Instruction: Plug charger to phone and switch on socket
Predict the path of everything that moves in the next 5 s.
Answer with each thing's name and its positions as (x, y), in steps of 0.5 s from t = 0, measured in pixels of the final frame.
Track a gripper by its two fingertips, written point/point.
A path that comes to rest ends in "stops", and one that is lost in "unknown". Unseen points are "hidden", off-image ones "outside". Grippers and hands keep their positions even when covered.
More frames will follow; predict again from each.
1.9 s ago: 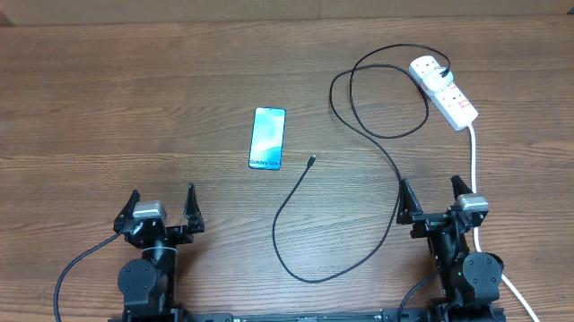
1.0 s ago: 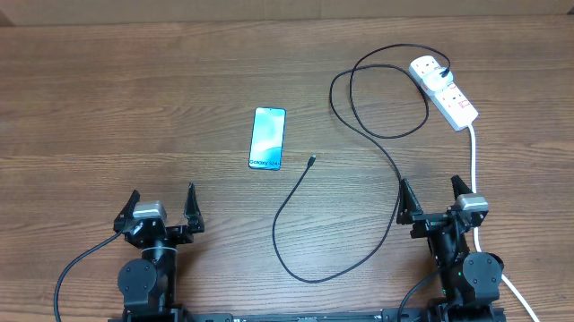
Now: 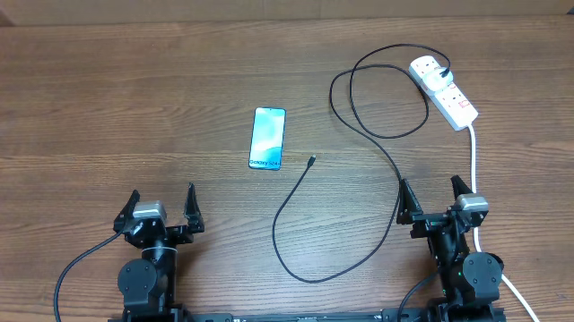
robot's left gripper: (140, 193)/(188, 188) (140, 192)/(189, 188) (156, 181)/(206, 187) (142, 175)/(200, 189) (124, 169)/(189, 185) (146, 122)/(200, 131) (183, 123)/(229, 127) (199, 119)/(249, 119) (205, 120)/(259, 119) (228, 114)/(276, 112) (241, 126)/(284, 125)

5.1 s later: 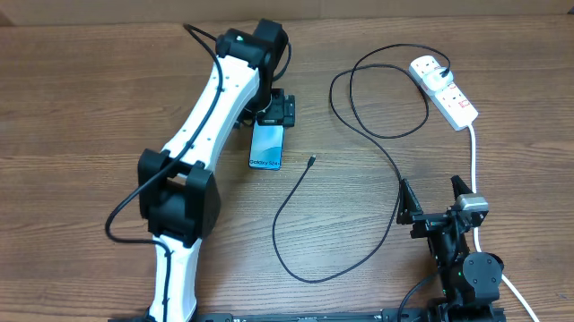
robot's left gripper: (242, 128)/(285, 127) (248, 132)/(288, 134) (238, 135)/(282, 136) (230, 119)/(279, 118) (240, 124)/(285, 121) (249, 129)/(291, 129) (245, 121)/(286, 121) (246, 131)/(286, 130) (246, 136)/(284, 139) stops

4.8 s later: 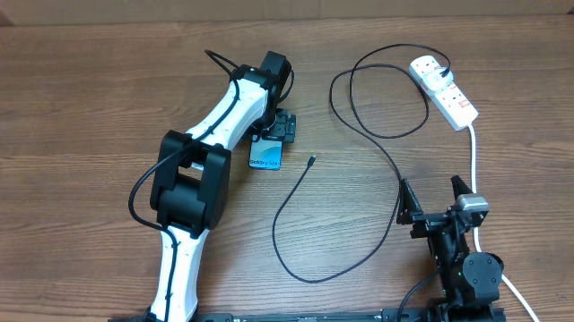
robot's left gripper: (247, 137)/(285, 140) (247, 137)/(285, 140) (248, 138)/(286, 140) (247, 137)/(284, 138) (247, 137)/(282, 139) (248, 137)/(280, 139) (248, 138)/(279, 139) (249, 138)/(278, 139) (250, 141)/(278, 141) (265, 152)/(292, 147) (260, 151)/(286, 147)

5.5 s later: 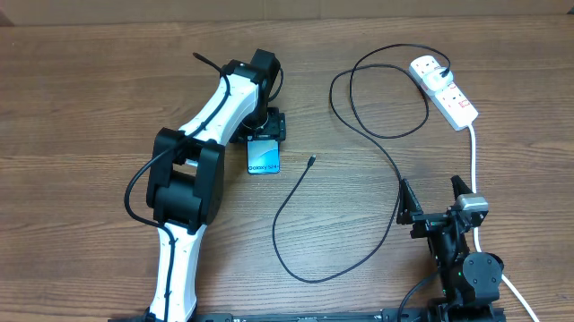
blue-screen smartphone: (263, 142) (263, 142) (263, 142) (261, 143) (259, 145) (263, 150) (280, 142) (295, 133) (302, 125) (309, 116) (310, 116)
robot's left gripper: (244, 143)/(277, 141) (240, 147)/(278, 143) (241, 149)/(278, 144) (245, 148)/(275, 143) (247, 147)/(272, 144) (249, 158)/(274, 151) (262, 153)/(286, 142) (289, 139)/(307, 120) (299, 131)/(312, 108) (303, 127)/(314, 103) (303, 127)/(314, 102)
robot's right gripper: (406, 181)/(453, 177) (406, 181)/(453, 177) (406, 181)/(453, 177) (406, 181)/(453, 177) (406, 181)/(453, 177) (406, 181)/(453, 177) (406, 181)/(453, 177) (404, 181)/(451, 176) (380, 217)/(406, 182) (375, 165)/(407, 150) (313, 163)/(349, 161)

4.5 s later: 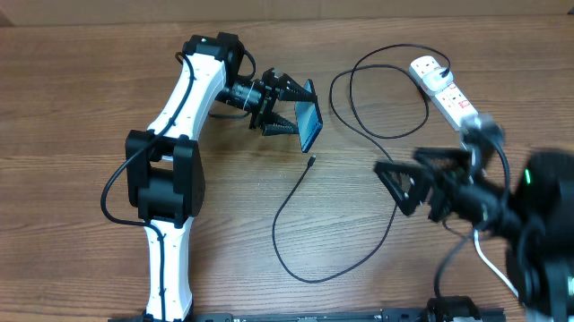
robot's right gripper: (375, 165)/(407, 150) (313, 163)/(349, 161) (298, 135)/(345, 144) (314, 120)/(344, 131) (314, 122)/(335, 130) (318, 124)/(328, 128) (318, 126)/(325, 128) (318, 125)/(323, 127) stops

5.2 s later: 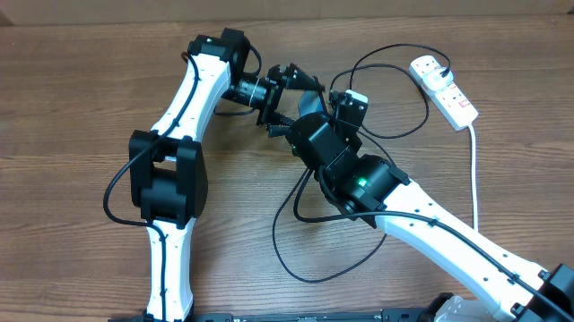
blue-screen smartphone: (314, 113) (337, 106) (325, 116) (320, 117) (317, 115) (315, 113) (314, 115) (313, 117) (297, 108) (260, 101) (220, 91)
robot's left gripper: (309, 127)/(323, 89) (309, 120)/(323, 84) (310, 119)/(321, 87) (312, 113)/(319, 93) (313, 108)/(317, 97) (313, 106)/(316, 97) (314, 102)/(315, 99) (312, 104)/(312, 103) (297, 102)/(297, 102) (263, 91)/(263, 91) (207, 100)/(208, 100)
robot's right gripper: (319, 124)/(320, 124) (343, 112)/(343, 112) (328, 115)/(328, 115) (324, 114)/(324, 114) (319, 111)/(319, 111) (318, 111)/(318, 111) (317, 111)/(317, 111) (316, 94)/(313, 118) (338, 84)/(357, 123) (347, 127)/(379, 161) (330, 135)/(367, 163)

